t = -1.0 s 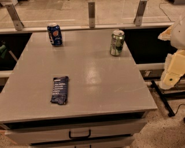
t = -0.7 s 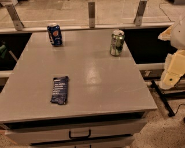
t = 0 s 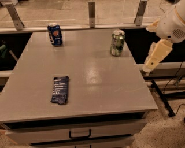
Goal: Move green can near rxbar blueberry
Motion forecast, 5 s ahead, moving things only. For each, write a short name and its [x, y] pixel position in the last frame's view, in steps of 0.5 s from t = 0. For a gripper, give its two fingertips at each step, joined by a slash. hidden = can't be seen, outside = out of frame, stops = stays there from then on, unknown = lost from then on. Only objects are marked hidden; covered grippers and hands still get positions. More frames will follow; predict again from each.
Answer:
green soda can: [117, 43] [117, 43] [117, 43] [117, 43] [117, 41] [117, 40] [112, 41] [104, 44] [96, 46] [83, 55] [73, 64]
robot gripper with yellow fingers: [145, 70]/[146, 29] [130, 59]/[137, 25] [119, 53]/[128, 24] [112, 49]/[122, 24] [113, 45]/[120, 26] [113, 42]/[118, 27] [108, 43]/[112, 29] [100, 46]/[104, 32] [93, 49]/[96, 34] [80, 59]/[82, 43] [71, 68]/[70, 52]

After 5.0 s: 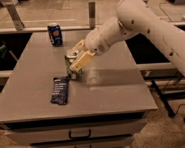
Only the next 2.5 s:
green soda can: [73, 64] [70, 67] stops
robot gripper with yellow fingers: [71, 68]/[70, 52] [67, 72]/[68, 54] [67, 75]/[68, 56] [73, 81]/[67, 50] [82, 75]/[78, 40] [89, 68]/[86, 33]

